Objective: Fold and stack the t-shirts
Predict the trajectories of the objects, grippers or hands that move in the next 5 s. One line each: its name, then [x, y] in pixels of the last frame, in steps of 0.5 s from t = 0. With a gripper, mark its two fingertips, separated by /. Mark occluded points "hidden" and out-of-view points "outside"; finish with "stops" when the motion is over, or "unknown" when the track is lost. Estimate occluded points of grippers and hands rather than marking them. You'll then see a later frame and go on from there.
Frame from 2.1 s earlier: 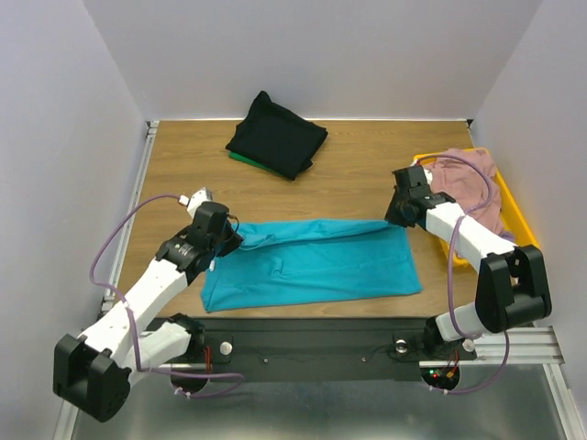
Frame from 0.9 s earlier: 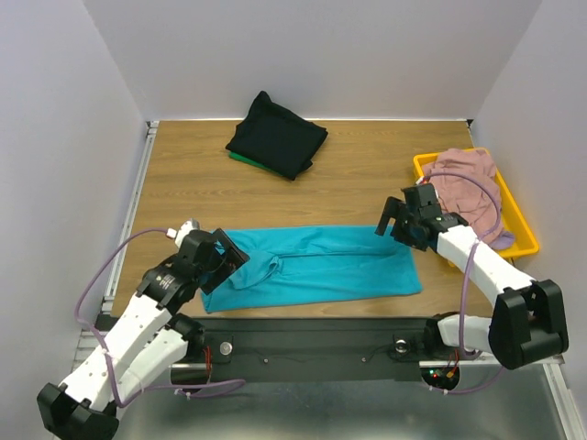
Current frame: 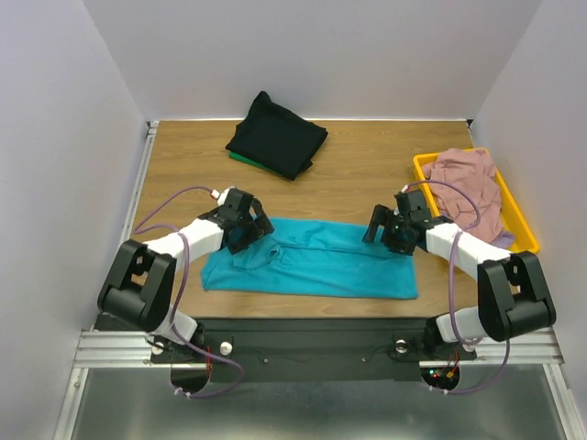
turquoise t-shirt: [310, 259] [295, 246] [283, 251] [278, 249] [273, 243] [273, 243] [273, 241] [267, 233] [260, 222] [255, 216] [252, 214]
robot's left gripper: [247, 244]/[272, 229] [246, 201]/[270, 188] [239, 188]/[263, 176] [233, 187]/[260, 174] [287, 287]/[317, 293] [306, 329]/[329, 345] [313, 329]/[318, 333] [313, 321]/[313, 321] [286, 271]/[286, 271] [255, 243]/[255, 243] [246, 235]/[246, 235]
robot's right gripper: [361, 242]/[387, 251] [334, 267]/[359, 272] [311, 297]/[335, 298] [314, 286]/[339, 285] [339, 273]/[367, 277] [345, 283]/[371, 287] [349, 293]/[363, 295] [345, 282]/[347, 282] [313, 239]/[314, 239] [289, 206]/[290, 206] [278, 201]/[280, 201]

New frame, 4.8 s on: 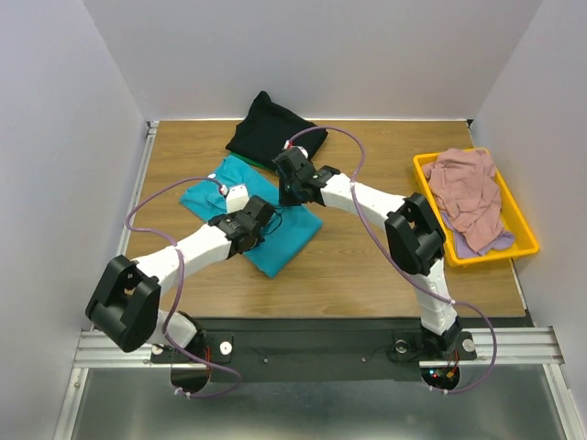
turquoise t-shirt: [252, 214] [251, 213] [249, 213] [249, 213] [249, 213] [249, 213] [249, 213] [249, 213] [286, 240] [303, 247] [299, 243]
robot's left gripper: [248, 237]/[248, 237] [232, 240]/[253, 232] [228, 231]/[257, 218] [243, 231]/[271, 220] [243, 233]/[270, 222] [273, 253]/[295, 252] [268, 267]/[285, 267] [276, 268]/[276, 268] [327, 300]/[327, 300] [343, 291]/[343, 291] [302, 266]/[302, 266]
robot's right gripper: [282, 201]/[283, 201] [269, 199]/[288, 198] [267, 204]/[295, 203] [255, 206]/[281, 204] [250, 201]/[275, 200] [307, 213]/[335, 217] [313, 224]/[330, 228] [313, 225]/[313, 225] [357, 238]/[357, 238] [366, 215]/[366, 215] [328, 197]/[328, 197]

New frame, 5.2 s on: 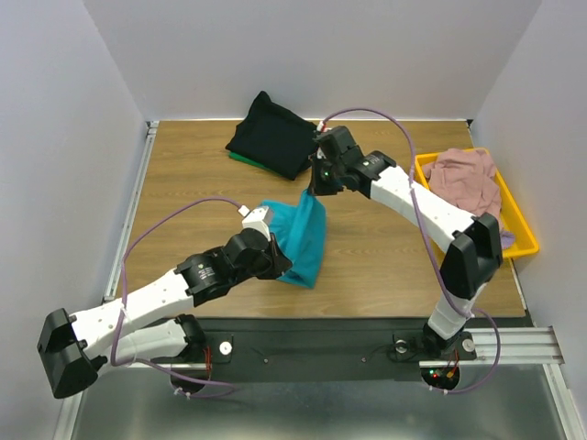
turquoise t-shirt: [293, 240] [275, 238] [271, 240] [270, 241] [278, 245] [294, 267] [298, 272] [299, 270] [302, 257] [300, 247] [300, 246]
robot's left gripper: [289, 263]/[289, 263] [259, 258]/[259, 258] [219, 268]/[243, 248] [242, 251]/[267, 237] [243, 259]/[269, 245] [249, 243]/[275, 234] [245, 255]/[264, 247] [259, 252]/[259, 252] [259, 230]/[259, 230] [245, 218]/[272, 205] [240, 236]/[266, 224]
robot's right gripper: [311, 191]/[311, 191] [275, 192]/[275, 192] [245, 202]/[270, 199] [256, 208]/[281, 204] [274, 233]/[300, 233] [299, 282]/[325, 284] [307, 242]/[333, 246] [326, 240]/[326, 240] [333, 221]/[333, 221] [321, 204]/[348, 211] [328, 231]/[355, 234]

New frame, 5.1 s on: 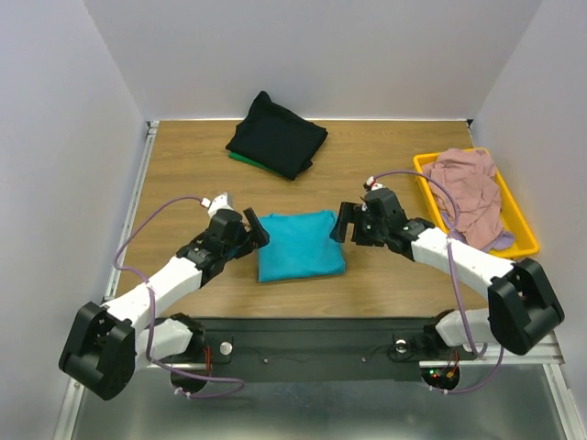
turquoise t-shirt: [300, 246] [300, 246] [314, 237] [316, 205] [311, 169] [301, 133] [291, 127] [280, 134] stops
robot's left gripper: [243, 245]/[268, 234] [256, 254]/[277, 246] [288, 235]/[289, 235] [293, 191]/[294, 192] [297, 147]/[299, 148] [286, 112]/[288, 112] [274, 104]/[275, 104] [247, 112]/[273, 117] [235, 105]/[266, 105] [234, 163]/[264, 152] [216, 235]/[244, 219]
robot's right gripper: [331, 235]/[358, 238] [336, 232]/[363, 235] [347, 230]/[375, 235] [356, 228]/[385, 234] [362, 225]/[391, 232] [365, 225]/[395, 231] [367, 224]/[398, 230] [369, 227]/[399, 233] stops

